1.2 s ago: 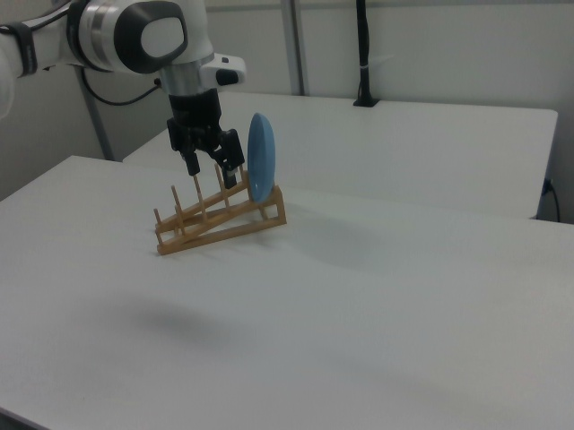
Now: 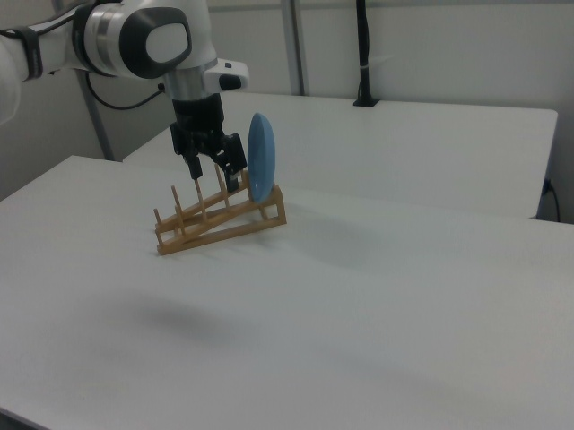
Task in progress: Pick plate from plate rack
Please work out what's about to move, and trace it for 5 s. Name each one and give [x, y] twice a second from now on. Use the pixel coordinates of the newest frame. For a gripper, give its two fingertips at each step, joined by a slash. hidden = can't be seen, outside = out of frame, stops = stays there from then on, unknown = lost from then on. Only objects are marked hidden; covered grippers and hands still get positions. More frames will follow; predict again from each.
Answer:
blue plate: [261, 158] [261, 158] [261, 158] [261, 158] [261, 158] [261, 157] [261, 155] [262, 152] [262, 127] [262, 100] [254, 104]
gripper: [234, 190]/[201, 178] [244, 175]/[211, 164] [266, 131]/[232, 122] [273, 120]/[244, 127] [274, 121]/[252, 133] [276, 131]/[257, 142] [276, 130]/[265, 136] [274, 133]/[272, 134] [275, 130]/[273, 131] [274, 102]/[272, 103] [277, 72]/[275, 71]

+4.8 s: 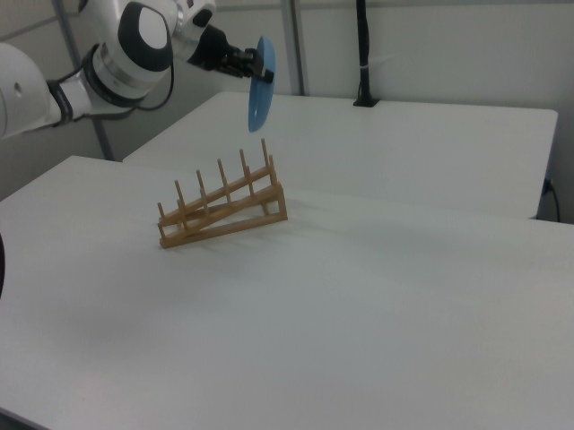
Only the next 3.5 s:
blue plate: [262, 84] [241, 134] [220, 184] [225, 223] [237, 260] [247, 283] [252, 285] [256, 287]
gripper: [272, 77]/[271, 77] [274, 109]/[272, 107] [252, 184]/[250, 183] [272, 242]/[269, 240] [286, 272]/[283, 270] [295, 298]/[290, 297] [320, 300]/[285, 291] [285, 230]/[247, 220]

